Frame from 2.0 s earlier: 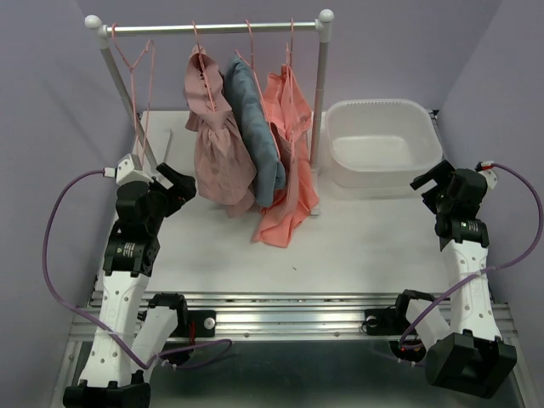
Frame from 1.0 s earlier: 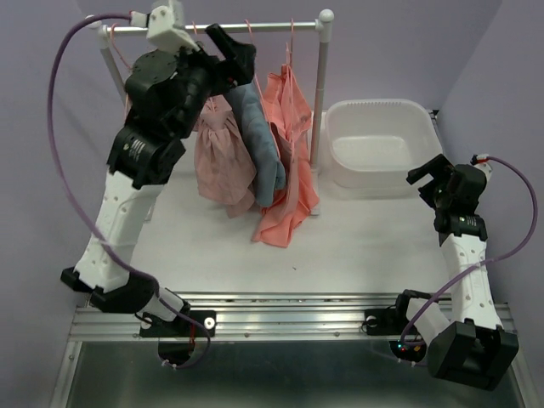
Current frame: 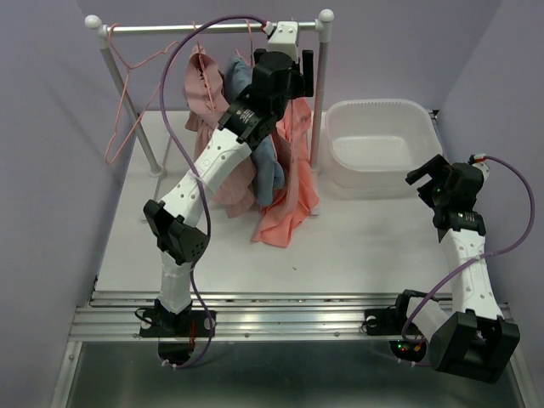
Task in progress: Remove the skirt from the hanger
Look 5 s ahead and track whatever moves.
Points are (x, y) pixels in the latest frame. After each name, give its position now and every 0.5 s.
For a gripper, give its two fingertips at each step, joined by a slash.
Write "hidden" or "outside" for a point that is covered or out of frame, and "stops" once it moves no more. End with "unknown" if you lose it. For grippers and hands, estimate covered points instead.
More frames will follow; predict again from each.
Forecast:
coral skirt: (286, 157) (287, 159) (288, 156) (286, 158) (285, 173) (284, 189) (283, 191) (283, 192) (283, 192) (283, 192) (288, 203)
blue denim skirt: (255, 131) (255, 132) (254, 133) (253, 135) (251, 138) (253, 131) (254, 130) (254, 129) (253, 129) (251, 128) (239, 122)
dusty pink ruffled skirt: (218, 138) (217, 138) (217, 138) (215, 139) (209, 138) (209, 132) (207, 131) (207, 130) (208, 130) (207, 129) (198, 123)
pink wire hanger: (291, 89) (291, 90) (294, 85) (290, 88) (284, 116) (280, 155) (281, 160) (280, 161) (279, 161) (276, 159) (279, 150)
pink wire hanger: (258, 89) (257, 89) (257, 89) (254, 89) (251, 89) (249, 89) (248, 89) (247, 89) (248, 89) (245, 89) (239, 86)
pink wire hanger: (207, 89) (207, 89) (206, 89) (206, 89) (203, 89) (201, 89) (199, 89) (199, 89) (200, 89) (200, 89) (195, 87)
robot's left gripper: (279, 71)/(308, 73) (294, 76)/(294, 76) (295, 67)/(295, 67) (291, 68)/(291, 68) (287, 97)/(287, 97) (277, 136)/(277, 136) (275, 135)/(275, 135) (275, 136)/(275, 136) (274, 139)/(274, 139) (268, 136)/(268, 136) (259, 125)/(259, 125)
robot's right gripper: (411, 173)/(431, 193) (412, 173)/(432, 194) (412, 173)/(433, 194) (411, 173)/(431, 194) (398, 177)/(419, 195) (326, 209)/(347, 204) (293, 230)/(307, 211) (282, 219)/(298, 199) (281, 215)/(295, 206) (286, 208)/(287, 207) (294, 212)/(294, 212)

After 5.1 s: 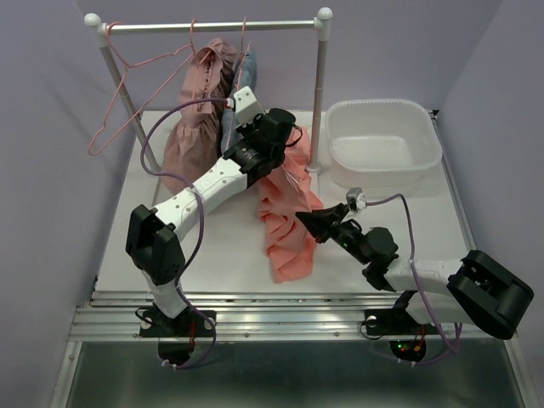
blue denim skirt: (237, 121) (239, 125) (246, 124) (251, 120) (254, 119) (254, 123) (253, 125) (250, 123) (253, 126) stops
dusty pink ruffled skirt: (197, 122) (201, 127) (208, 131) (206, 123) (204, 118) (205, 120) (205, 122) (204, 123) (207, 125) (206, 126) (209, 129)
pink wire hanger: (279, 149) (270, 143) (261, 155) (258, 179) (253, 197) (247, 203) (243, 207) (240, 210) (236, 209) (236, 208) (243, 190)
robot's left gripper: (258, 125)/(258, 125) (259, 124)/(259, 124) (260, 137)/(260, 137) (269, 176)/(269, 176) (262, 186)/(262, 186) (254, 190)/(254, 190) (250, 195)/(250, 195) (248, 197)/(248, 197) (241, 195)/(241, 195) (240, 194)/(240, 194) (249, 178)/(249, 178)
robot's right gripper: (295, 213)/(295, 213) (302, 215)/(302, 215) (306, 212)/(306, 212) (301, 216)/(316, 213) (302, 211)/(328, 199) (292, 191)/(318, 172) (285, 194)/(307, 175) (290, 176)/(290, 176) (296, 176)/(296, 176) (298, 181)/(322, 170) (317, 177)/(344, 176)

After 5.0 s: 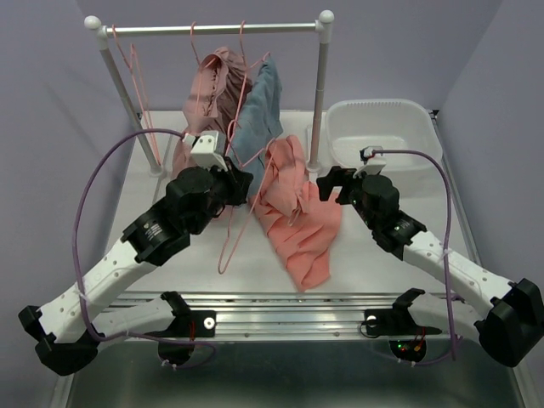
coral skirt: (295, 212) (295, 212) (295, 212) (295, 212) (293, 211) (295, 206) (330, 169) (382, 112) (370, 133) (368, 141) (368, 141)
pink wire hanger: (243, 189) (274, 107) (284, 81) (286, 86) (287, 87) (286, 86) (284, 86) (286, 88) (282, 87) stops
robot's left gripper: (250, 174)/(250, 174) (281, 92)/(282, 92) (287, 58)/(287, 58) (277, 75)/(302, 77) (276, 114)/(310, 121) (255, 153)/(287, 161) (222, 163)/(253, 162) (228, 159)/(261, 155) (216, 114)/(250, 107) (236, 68)/(252, 67) (248, 64)/(249, 64)
robot's right gripper: (318, 177)/(346, 176) (328, 178)/(357, 179) (331, 177)/(360, 179) (319, 188)/(346, 184) (289, 218)/(313, 212) (305, 209)/(306, 209) (353, 133)/(355, 133) (407, 64)/(409, 65) (378, 109)/(408, 117) (378, 116)/(408, 123) (371, 130)/(400, 135)

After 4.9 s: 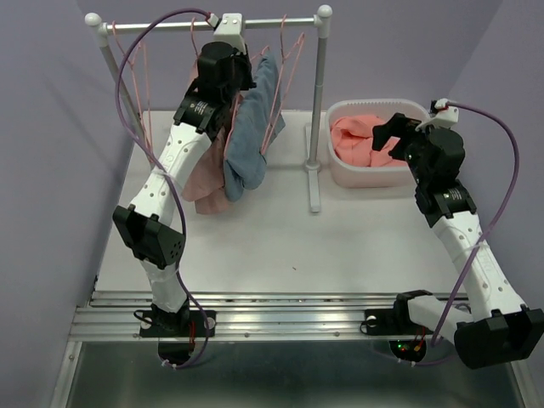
blue denim skirt: (252, 126) (246, 117) (246, 145) (252, 181) (253, 190) (253, 201) (276, 187) (345, 148) (381, 132) (379, 127) (374, 136)
dusty pink ruffled skirt: (211, 133) (206, 135) (212, 129) (208, 121) stops
pink wire hanger: (241, 82) (230, 75) (232, 111) (236, 153) (238, 164) (235, 176) (235, 193) (232, 199) (230, 201) (229, 198) (229, 187)
robot's left gripper: (248, 65)/(249, 65) (239, 54)/(240, 54) (240, 88)/(240, 88) (235, 130)/(236, 130) (235, 134)/(236, 133) (228, 145)/(229, 145) (226, 172)/(227, 172) (225, 178)/(226, 178) (224, 175)/(225, 175) (223, 175)/(224, 174) (223, 158)/(224, 158)
robot's right gripper: (374, 126)/(403, 132) (362, 141)/(389, 144) (337, 177)/(361, 172) (271, 254)/(282, 227) (245, 232)/(252, 222) (265, 222)/(265, 222) (334, 144)/(334, 144) (417, 61)/(417, 61) (427, 31)/(427, 31) (418, 59)/(418, 59) (383, 125)/(409, 134)

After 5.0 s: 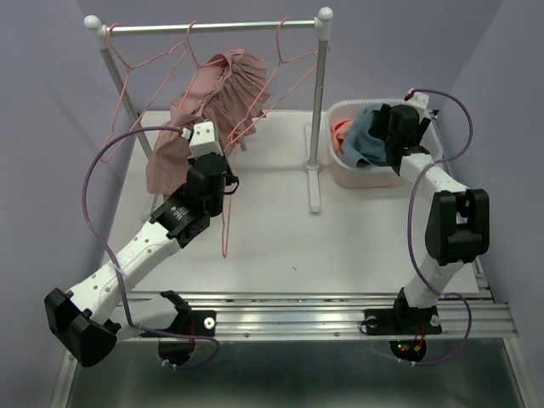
dusty pink ruffled skirt: (206, 122) (208, 122) (208, 123) (214, 130) (212, 134) (211, 134) (212, 134) (214, 135) (216, 134) stops
pink wire hanger: (229, 187) (222, 186) (212, 174) (226, 113) (249, 68) (245, 65) (246, 73) (248, 81) (244, 87) stops
pink wire hanger: (194, 88) (195, 88) (196, 88) (197, 88) (199, 88) (200, 87) (201, 88) stops
robot's left gripper: (223, 158)/(224, 158) (219, 158)/(220, 158) (215, 142)/(216, 142) (230, 83)/(231, 83) (248, 39)/(249, 39) (239, 32)/(240, 32) (241, 37)/(242, 37) (237, 50)/(250, 50) (225, 47)/(258, 50) (197, 59)/(236, 60) (196, 81)/(219, 78)
robot's right gripper: (383, 125)/(409, 134) (390, 102)/(421, 112) (387, 109)/(418, 115) (386, 115)/(417, 117) (384, 120)/(415, 123) (382, 122)/(412, 125) (381, 122)/(411, 125) (383, 121)/(413, 124) (381, 124)/(411, 125) (377, 129)/(405, 131) (372, 141)/(399, 145)

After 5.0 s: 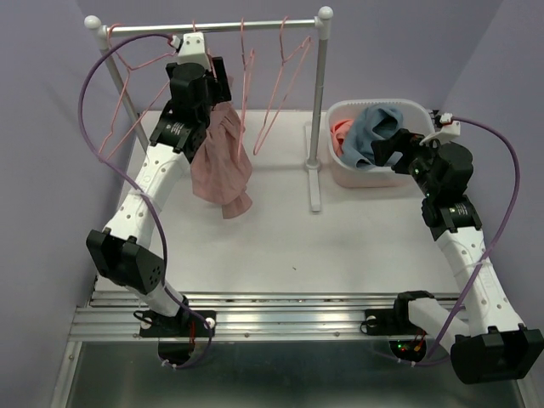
dusty pink ruffled skirt: (218, 135) (218, 127) (212, 138) (214, 177) (225, 212) (224, 214) (221, 211) (223, 211) (226, 213) (231, 207) (241, 198)
pink wire hanger: (206, 88) (203, 83) (194, 103) (194, 150) (200, 184) (201, 183) (199, 175) (193, 169) (191, 164) (194, 166) (207, 178)
robot's left gripper: (194, 82)/(221, 79) (209, 70)/(209, 70) (189, 62)/(189, 62) (202, 153)/(202, 153) (205, 163)/(205, 163) (203, 162)/(203, 162) (201, 152)/(201, 152) (183, 153)/(183, 153) (175, 153)/(175, 153) (186, 151)/(186, 151) (210, 166)/(210, 166)
robot's right gripper: (372, 141)/(399, 145) (372, 141)/(399, 145) (373, 141)/(400, 145) (316, 187)/(341, 178) (266, 256)/(280, 230) (239, 247)/(251, 226) (249, 238)/(249, 238) (261, 237)/(261, 237) (281, 249)/(281, 249) (279, 238)/(279, 238) (275, 208)/(275, 208)

